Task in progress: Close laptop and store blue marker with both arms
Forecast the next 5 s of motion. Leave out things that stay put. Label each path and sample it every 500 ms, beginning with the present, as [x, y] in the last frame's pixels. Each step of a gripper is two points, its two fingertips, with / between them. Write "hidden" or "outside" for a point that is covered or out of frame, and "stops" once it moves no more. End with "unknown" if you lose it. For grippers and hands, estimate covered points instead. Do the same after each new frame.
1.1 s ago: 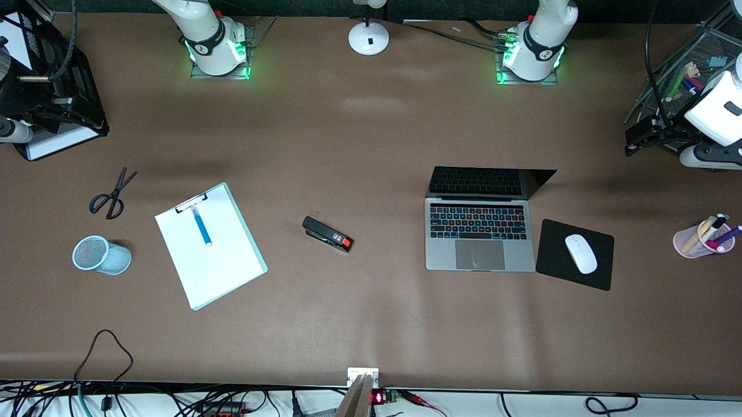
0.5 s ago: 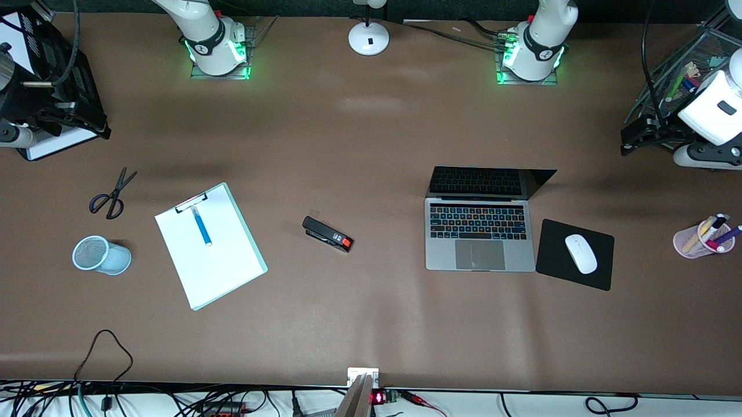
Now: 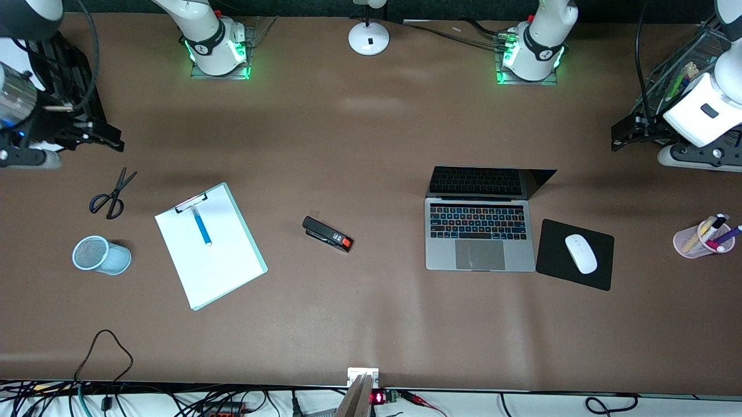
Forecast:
silver laptop: [481, 219] [481, 219] [481, 219] [481, 219] [481, 219] [481, 219] [481, 224] [480, 231] stops
blue marker: [202, 226] [202, 226] [202, 226] [202, 226] [202, 226] [202, 226] [202, 226] [202, 226] [190, 231] [94, 240] [85, 233]
robot's left gripper: [614, 148]/[662, 152] [606, 157]/[641, 160] [619, 147]/[620, 147] [584, 134]/[585, 134] [531, 125]/[532, 125] [508, 140]/[509, 140] [493, 172]/[494, 172] [496, 197]/[497, 197] [496, 223]/[496, 223] [495, 243]/[496, 243] [493, 250]/[493, 250]
robot's right gripper: [79, 148]/[122, 149] [114, 193]/[154, 184] [147, 228]/[179, 210] [178, 246]/[205, 227] [189, 247]/[210, 232] [194, 251]/[212, 238] [199, 250]/[213, 241] [203, 248]/[211, 243] [195, 251]/[200, 248] [129, 256]/[135, 251] [95, 252]/[100, 247]

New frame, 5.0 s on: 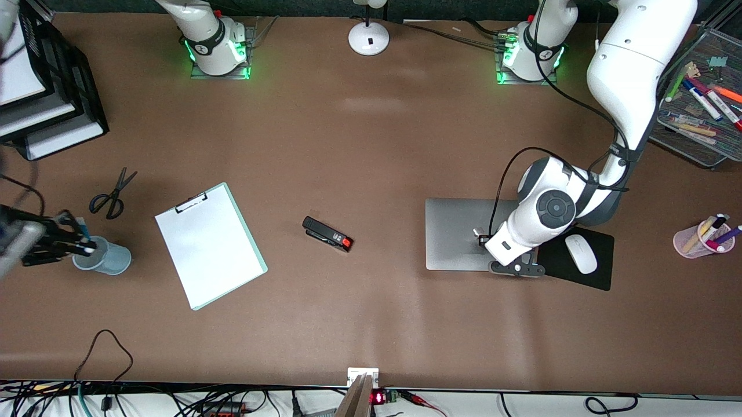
blue marker: [85, 233] [82, 242] [79, 251] [86, 255] [95, 258] stops
robot's left gripper: [493, 250]/[493, 250] [490, 252]/[490, 252] [493, 258]/[494, 258] [495, 262]/[495, 262] [519, 256]/[519, 256] [524, 221]/[535, 222] [535, 207]/[576, 213] [569, 183]/[615, 188] [612, 171]/[660, 173] [616, 145]/[664, 147] [616, 145]/[665, 150]
robot's right gripper: [93, 252]/[98, 247] [66, 260]/[71, 254] [74, 260]/[78, 254] [80, 261]/[84, 255] [77, 266]/[89, 246] [61, 270]/[79, 236] [49, 251]/[69, 221] [43, 222]/[76, 204] [55, 183]/[99, 178] [64, 143]/[109, 143] [68, 127]/[113, 127]

